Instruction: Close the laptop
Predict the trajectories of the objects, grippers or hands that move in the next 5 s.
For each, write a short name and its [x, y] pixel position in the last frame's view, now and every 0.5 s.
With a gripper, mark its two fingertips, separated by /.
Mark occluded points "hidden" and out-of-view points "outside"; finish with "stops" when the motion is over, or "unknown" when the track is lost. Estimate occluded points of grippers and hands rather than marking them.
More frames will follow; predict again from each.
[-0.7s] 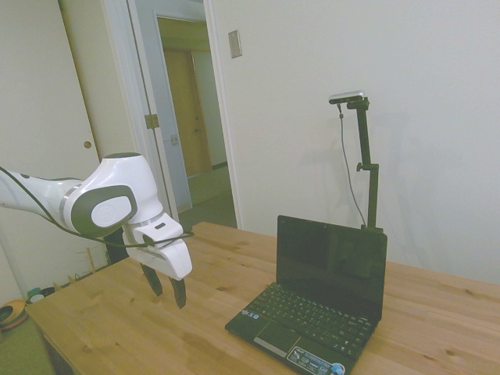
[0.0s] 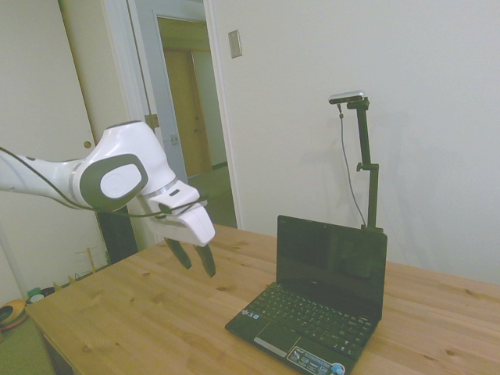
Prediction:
black laptop: [316, 296] [316, 296] [316, 296] [316, 296] [316, 296] [316, 296] [316, 296] [316, 297] [313, 299] [308, 307] [306, 318]
gripper: [210, 277]/[188, 270] [255, 237]/[230, 233] [295, 201]/[269, 200] [348, 190]/[321, 188] [357, 208]/[331, 202] [356, 213]/[329, 206] [347, 221]/[333, 217] [330, 233]/[327, 232] [311, 232]/[311, 232] [285, 240]/[285, 240] [275, 291]/[275, 291]

